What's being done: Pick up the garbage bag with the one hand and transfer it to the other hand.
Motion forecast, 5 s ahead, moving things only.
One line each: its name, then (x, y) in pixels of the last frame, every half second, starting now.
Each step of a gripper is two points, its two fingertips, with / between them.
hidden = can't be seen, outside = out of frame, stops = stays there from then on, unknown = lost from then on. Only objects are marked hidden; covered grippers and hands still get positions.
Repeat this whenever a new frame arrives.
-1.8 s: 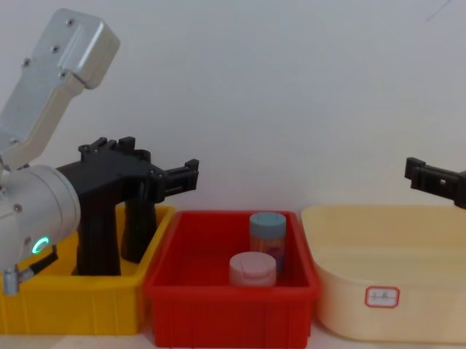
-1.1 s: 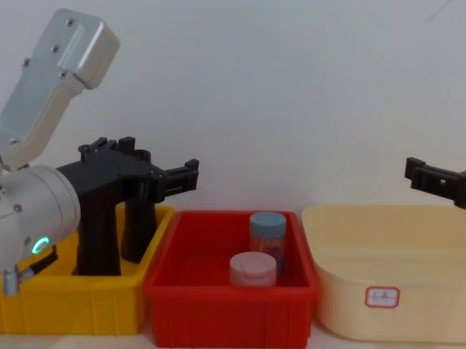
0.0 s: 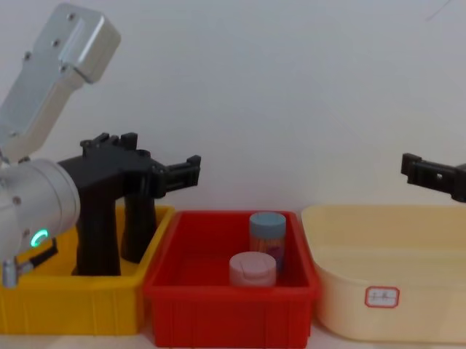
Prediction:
robot's left gripper: (139, 135)/(199, 160) (109, 70)/(169, 94) (19, 62)/(78, 84) outside/(50, 121) (11, 143)/(60, 158) (31, 159)/(76, 174) (58, 171)/(101, 186) (75, 182)/(117, 197) (87, 194)/(127, 209) (85, 198)/(125, 212) (84, 199)/(124, 213)
robot's right gripper: (402, 159)/outside (362, 117)/(423, 112) (310, 115)/(366, 115) (286, 131)/(341, 132) (262, 152)/(317, 153) (245, 160)/(300, 161) (238, 158)/(294, 159) (238, 164)/(292, 165) (239, 165)/(292, 167) (237, 172)/(290, 176) (234, 211)/(285, 209)

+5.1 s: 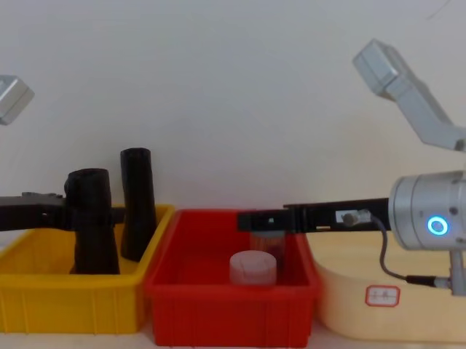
black garbage bag roll: (94, 235) (94, 235) (94, 235) (94, 235) (94, 235) (94, 235) (94, 235) (88, 235) (87, 235) (88, 220) (99, 193)
toothpick jar with pink lid: (253, 290) (253, 290) (253, 290) (253, 290) (253, 290) (256, 288) (256, 288) (256, 288) (256, 288) (255, 276) (268, 231)
robot's left gripper: (84, 199)/(124, 213) (84, 199)/(124, 214) (84, 199)/(124, 214) (84, 199)/(124, 214) (84, 199)/(124, 214) (84, 199)/(124, 214) (84, 199)/(124, 214) (92, 201)/(118, 211) (95, 203)/(113, 209) (94, 192)/(111, 197) (103, 163)/(119, 167)
robot's right gripper: (235, 218)/(286, 215) (233, 240)/(282, 233) (228, 251)/(276, 244) (226, 261)/(275, 254) (227, 258)/(270, 251) (233, 256)/(265, 251) (233, 255)/(265, 251) (232, 255)/(265, 251) (232, 255)/(264, 251) (233, 247)/(265, 243) (239, 204)/(271, 202)

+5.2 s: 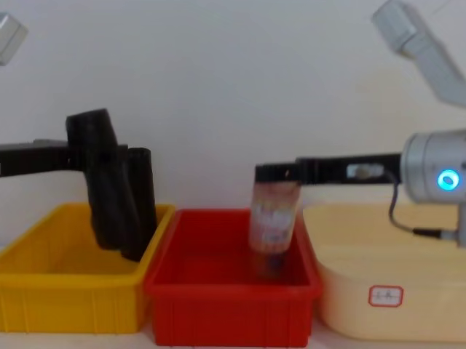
black garbage bag roll: (106, 180) (164, 140) (223, 100) (278, 96) (324, 102) (338, 107) (351, 112) (358, 117) (362, 121) (361, 119) (360, 117)
toothpick jar with pink lid: (275, 209) (344, 180) (414, 151) (424, 208) (421, 271) stops
robot's left gripper: (110, 146)/(126, 149) (148, 96)/(164, 97) (218, 64)/(233, 61) (289, 57)/(304, 52) (323, 73)/(339, 70) (332, 83)/(349, 80) (353, 81)/(370, 79) (367, 83)/(384, 81) (369, 88)/(386, 86) (368, 84)/(385, 82) (367, 82)/(385, 80)
robot's right gripper: (254, 174)/(286, 173) (331, 103)/(364, 104) (402, 103)/(437, 104) (417, 138)/(452, 140) (412, 152)/(465, 156) (396, 148)/(448, 148) (351, 140)/(399, 131) (331, 144)/(378, 131) (332, 145)/(379, 132) (328, 150)/(374, 137) (336, 149)/(362, 141)

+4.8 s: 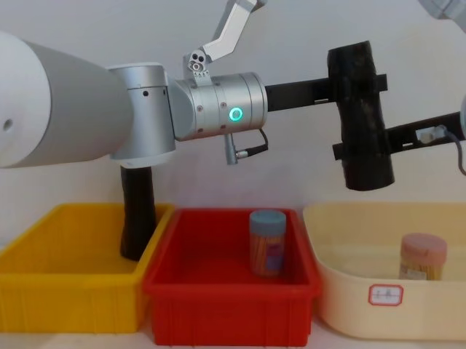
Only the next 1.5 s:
black garbage bag roll: (360, 117) (358, 117) (362, 116) (418, 118)
robot's left gripper: (367, 82)/(385, 81) (367, 81)/(385, 79) (358, 81)/(396, 77) (355, 82)/(399, 77)
robot's right gripper: (331, 150)/(367, 140) (336, 149)/(361, 142) (341, 148)/(367, 141) (387, 146)/(415, 141)

